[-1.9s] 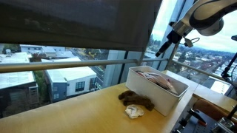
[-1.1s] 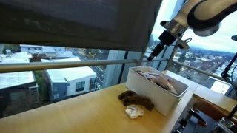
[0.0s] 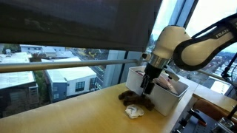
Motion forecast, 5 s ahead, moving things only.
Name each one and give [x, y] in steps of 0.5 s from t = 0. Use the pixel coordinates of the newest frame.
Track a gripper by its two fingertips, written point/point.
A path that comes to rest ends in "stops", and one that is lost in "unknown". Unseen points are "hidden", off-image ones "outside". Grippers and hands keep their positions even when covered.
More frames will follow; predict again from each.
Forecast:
crumpled white cloth: [134, 111] [134, 111] [134, 111] [133, 110] [132, 110] [134, 107] [140, 85] [148, 55] [155, 53] [154, 61] [151, 72]
gripper: [142, 87]/[142, 97] [141, 96]/[142, 107] [138, 107]/[138, 118] [137, 108]/[137, 118] [136, 112]/[136, 116] [137, 113]/[137, 114] [140, 93]/[139, 94] [150, 59]/[150, 60] [155, 56]/[155, 56] [157, 60]/[157, 61] [158, 59]/[157, 61]

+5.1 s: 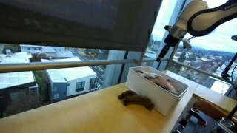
brown plush toy: [136, 100] [136, 100] [136, 100] [136, 100] [136, 100] [136, 100] [136, 100] [137, 98] [139, 86] [142, 73] [151, 61]
gripper: [159, 58]/[157, 61] [156, 57]/[154, 62] [150, 65]/[150, 74] [146, 75]/[147, 86] [144, 81]/[144, 92] [141, 88]/[142, 99] [141, 93]/[141, 103] [141, 100]/[141, 107] [140, 110]/[141, 112] [139, 88]/[139, 88] [155, 58]/[155, 58]

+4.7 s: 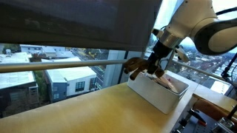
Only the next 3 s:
brown plush toy: [143, 67] [157, 55] [162, 60] [164, 74] [164, 78] stops
gripper: [146, 71]/[146, 71] [160, 56]/[160, 56] [165, 61]/[165, 63] [167, 59]/[165, 64] stops

